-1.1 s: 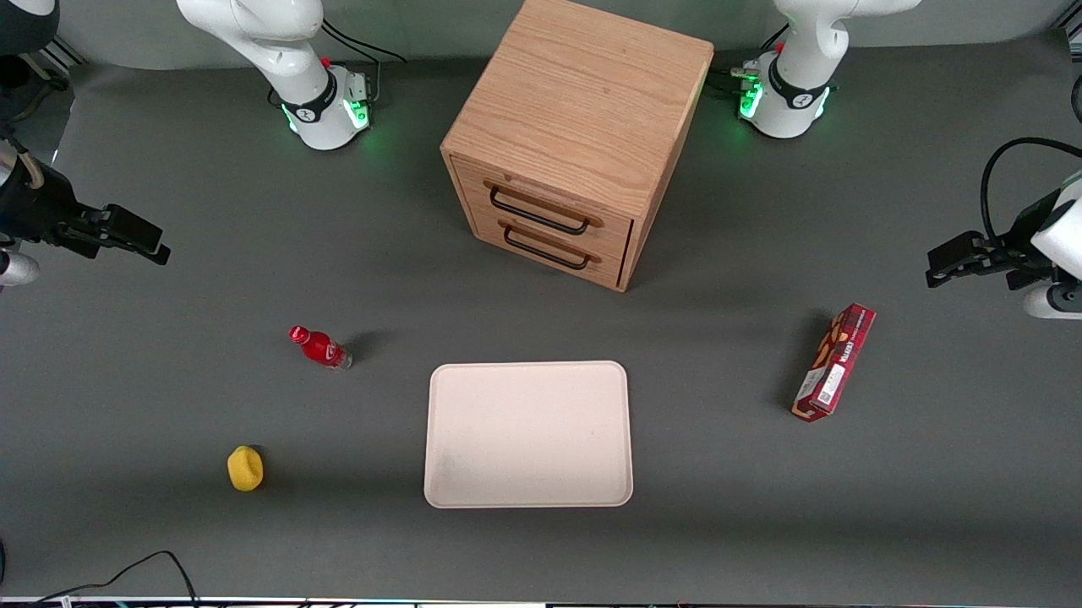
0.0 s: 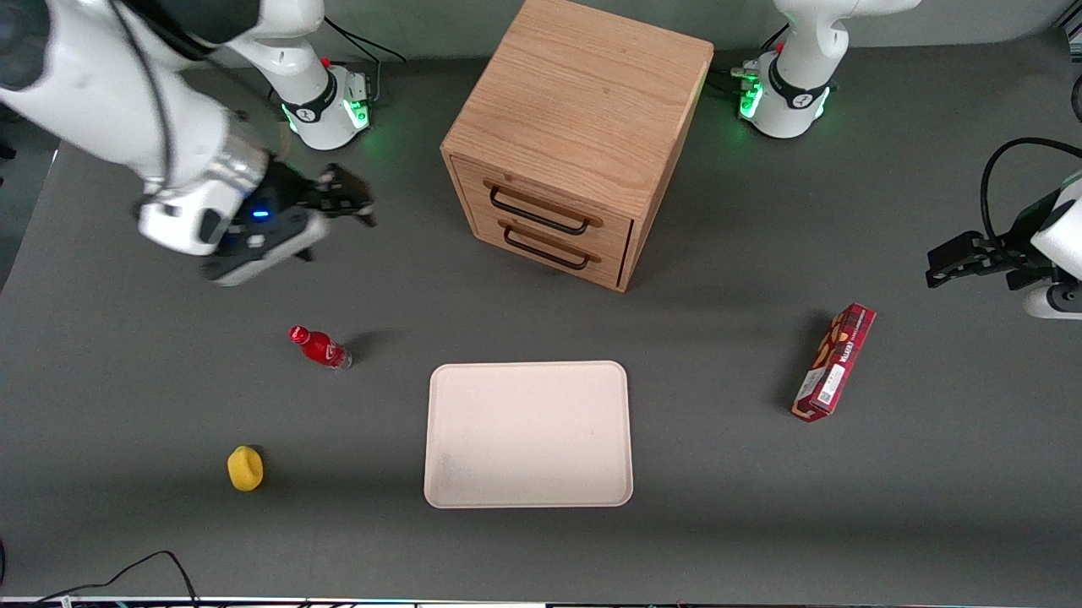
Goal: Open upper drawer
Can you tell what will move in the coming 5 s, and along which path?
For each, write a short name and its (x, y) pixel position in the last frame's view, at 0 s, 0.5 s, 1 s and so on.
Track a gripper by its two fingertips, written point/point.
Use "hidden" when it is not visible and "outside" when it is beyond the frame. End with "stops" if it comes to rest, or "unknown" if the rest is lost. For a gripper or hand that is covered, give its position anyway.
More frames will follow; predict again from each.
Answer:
wooden upper drawer with black handle: (571, 139) (571, 139) (571, 139) (571, 140) (570, 142) (565, 155) (551, 183) (537, 214) (520, 253) (515, 264) (512, 269)
gripper: (317, 255)/(374, 223) (488, 256)/(524, 208) (524, 250)/(547, 199) (531, 271)/(549, 221) (531, 274)/(548, 224) (518, 299)/(535, 250) (497, 326)/(517, 277) (477, 358)/(502, 309) (445, 395)/(474, 345) (437, 405)/(467, 356) (434, 411)/(465, 362)

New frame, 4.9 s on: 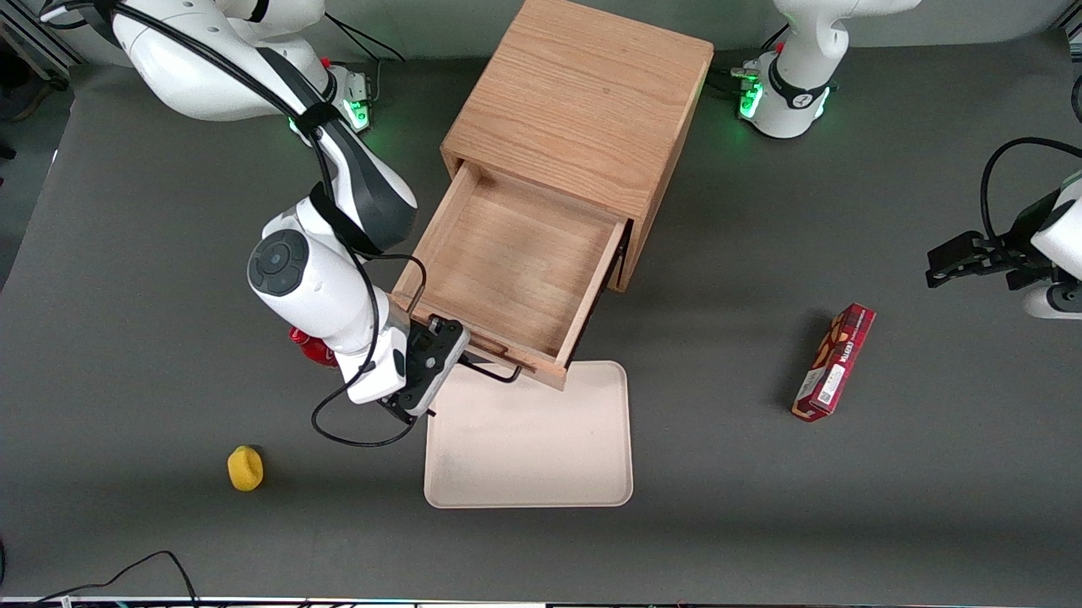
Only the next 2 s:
gripper: (432, 412)/(463, 363) (440, 407)/(473, 358) (338, 384)/(382, 335) (123, 259)/(186, 248) unknown

